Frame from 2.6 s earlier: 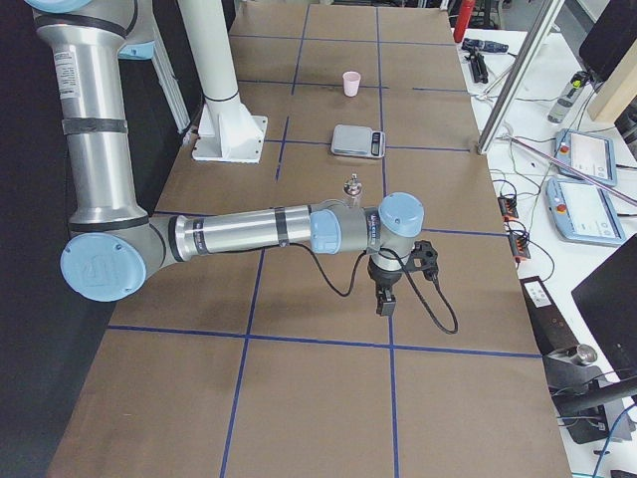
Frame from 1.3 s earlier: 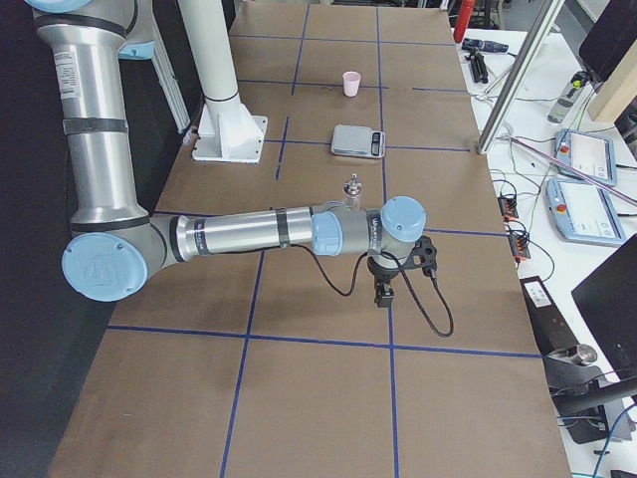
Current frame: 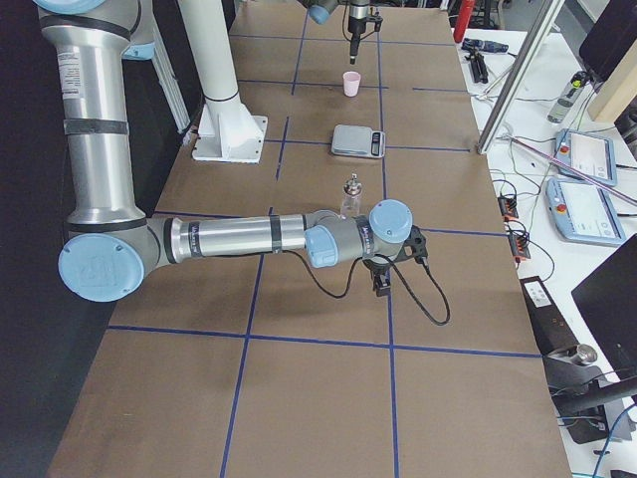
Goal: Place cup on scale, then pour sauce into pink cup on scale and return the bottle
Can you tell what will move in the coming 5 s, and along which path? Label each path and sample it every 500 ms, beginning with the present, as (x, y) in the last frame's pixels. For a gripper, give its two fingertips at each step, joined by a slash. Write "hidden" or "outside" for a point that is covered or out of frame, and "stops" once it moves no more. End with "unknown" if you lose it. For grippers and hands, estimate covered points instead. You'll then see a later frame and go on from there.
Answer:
pink plastic cup: (351, 84) (351, 84) (351, 84) (351, 84) (354, 88) (357, 92) (357, 103) (356, 115) (355, 126) stops
robot's left gripper: (356, 60)/(353, 68) (355, 68)/(353, 77) (356, 73)/(354, 81) (354, 79)/(354, 82) (353, 80)/(353, 80) (357, 87)/(357, 87) (355, 108)/(356, 109) (357, 119)/(357, 119) stops

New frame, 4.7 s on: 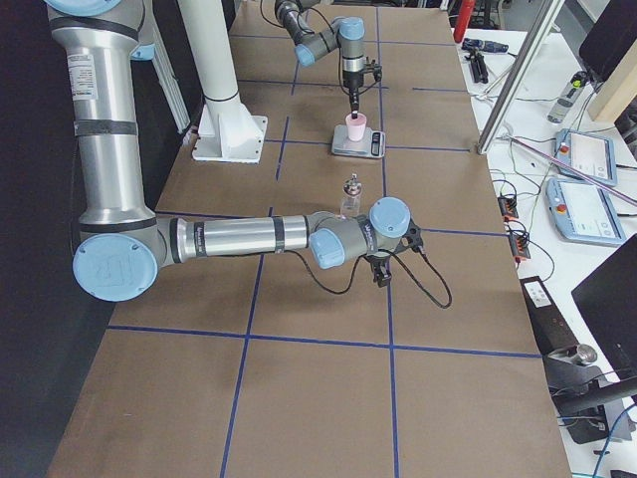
robot's left gripper: (355, 121)/(355, 122) (354, 113)/(355, 117) (356, 88)/(356, 91) (359, 82)/(359, 85) stops
robot's right gripper: (365, 251)/(377, 279) (366, 248)/(379, 276) (367, 225)/(380, 252) (352, 207)/(363, 233) (332, 195)/(342, 220) (320, 192)/(329, 212) (326, 192)/(331, 212) (334, 198)/(337, 218) (337, 192)/(339, 213) (342, 195)/(344, 215) (347, 195)/(349, 215)

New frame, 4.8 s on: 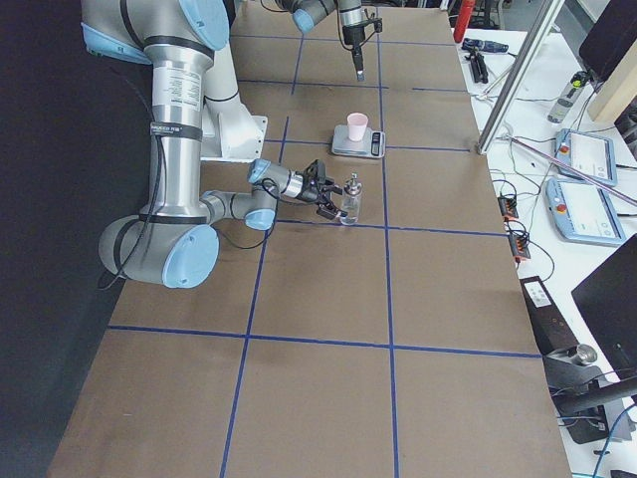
clear glass sauce bottle with metal spout: (350, 201) (350, 201) (350, 201) (351, 201) (353, 200) (355, 198) (357, 195) (367, 181) (371, 159) (373, 136) (373, 128)
robot's left gripper: (361, 82)/(362, 85) (361, 82)/(362, 85) (361, 82)/(362, 85) (361, 82)/(362, 85) (361, 82)/(362, 85) (361, 82)/(362, 85) (361, 82)/(362, 85) (363, 80)/(363, 83) (371, 72)/(371, 76) (376, 63)/(375, 66) (378, 59)/(377, 63)
robot's right gripper: (346, 195)/(348, 215) (350, 197)/(351, 217) (353, 196)/(355, 216) (356, 196)/(357, 216) (359, 194)/(360, 213) (361, 194)/(363, 211) (366, 192)/(369, 204) (375, 178)/(379, 188) (377, 159)/(384, 163) (380, 139)/(386, 137) (377, 130)/(384, 125)

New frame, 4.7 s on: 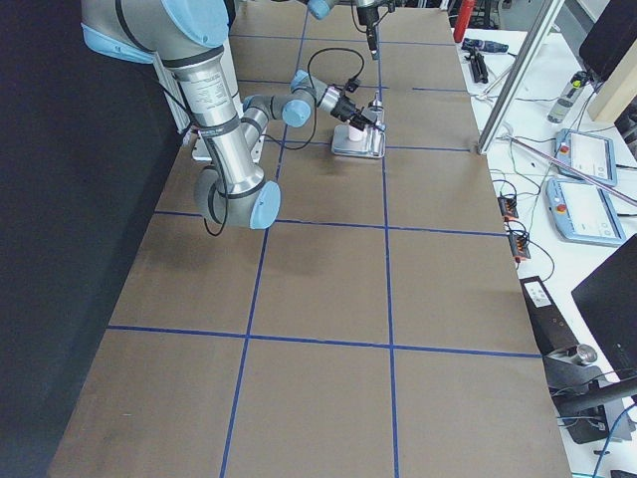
clear glass sauce bottle with metal spout: (374, 127) (372, 129) (370, 130) (369, 131) (368, 132) (367, 132) (367, 131) (367, 130) (367, 132) (367, 141) (367, 151)
robot's right gripper: (379, 135)/(385, 130) (375, 130)/(382, 124) (374, 135)/(382, 126) (373, 139)/(381, 127) (371, 141)/(379, 126) (371, 142)/(379, 127) (372, 141)/(379, 125) (373, 138)/(380, 122) (373, 138)/(381, 125) (368, 142)/(377, 135) (369, 155)/(378, 157)

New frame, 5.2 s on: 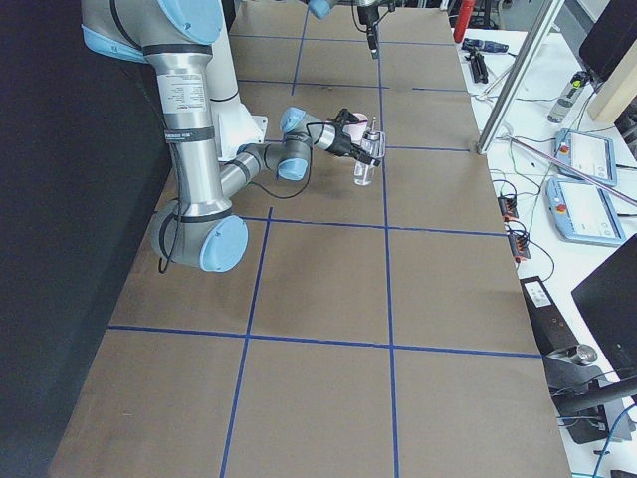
clear glass sauce bottle with metal spout: (367, 156) (368, 171) (368, 184) (369, 192) (370, 201) (367, 202) (362, 202) (357, 201) (353, 202) stops
robot's right gripper: (372, 158)/(379, 164) (374, 169)/(379, 180) (378, 184)/(381, 197) (382, 193)/(384, 207) (380, 199)/(382, 212) (377, 199)/(379, 212) (372, 199)/(374, 212) (365, 198)/(368, 212) (361, 198)/(363, 212) (360, 198)/(362, 212) (355, 194)/(359, 214)

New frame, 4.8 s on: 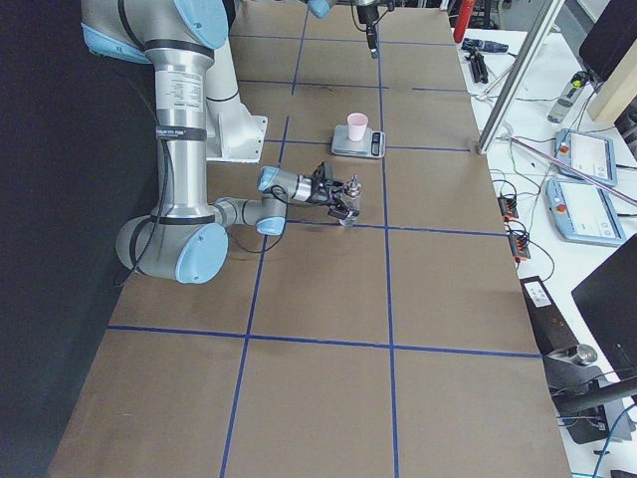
robot's left gripper: (376, 59)/(376, 62) (376, 59)/(376, 62) (376, 59)/(376, 62) (376, 58)/(376, 61) (376, 57)/(375, 61) (376, 58)/(375, 62) (376, 58)/(375, 62) (387, 46)/(386, 51) (397, 22)/(394, 28) (398, 1)/(395, 7) outside/(387, 5)
robot's right gripper: (356, 195)/(359, 214) (353, 196)/(356, 215) (346, 198)/(349, 217) (335, 201)/(338, 221) (323, 212)/(327, 233) (318, 221)/(323, 243) (339, 234)/(344, 258) (384, 247)/(391, 272) (395, 262)/(406, 289) (378, 286)/(387, 318) (371, 291)/(377, 324)

